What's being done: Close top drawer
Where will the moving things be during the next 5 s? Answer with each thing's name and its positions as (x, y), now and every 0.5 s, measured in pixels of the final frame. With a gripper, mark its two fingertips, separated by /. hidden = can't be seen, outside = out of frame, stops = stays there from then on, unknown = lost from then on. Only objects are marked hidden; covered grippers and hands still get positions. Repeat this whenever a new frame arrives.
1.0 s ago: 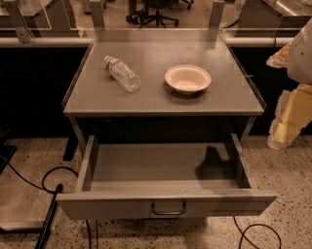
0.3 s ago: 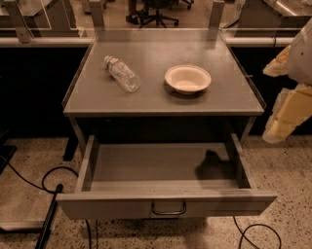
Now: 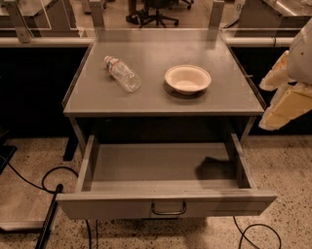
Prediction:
robot gripper with yellow fingers: (264, 126)/(261, 86) (262, 109)/(260, 99) (263, 106)/(261, 102) (265, 135)/(263, 130) (266, 163)/(264, 159) (266, 186)/(264, 181) (261, 196)/(259, 192) (248, 210)/(247, 205) (236, 216)/(236, 212) (231, 213)/(231, 209) (226, 204)/(226, 201)

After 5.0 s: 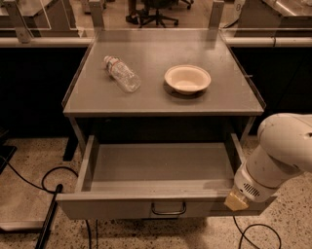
gray top drawer: (165, 176) (165, 172) (165, 164) (165, 157) (165, 155) (164, 151) (164, 146) (163, 141) (163, 135) stops
robot gripper with yellow fingers: (226, 204)/(226, 201) (224, 202)/(224, 199) (222, 193)/(222, 189) (220, 184)/(220, 180) (220, 179)/(220, 176) (220, 173)/(220, 169) (218, 166)/(218, 162) (218, 156)/(218, 153) (219, 145)/(219, 142) (217, 142)/(217, 139) (216, 140)/(216, 137)

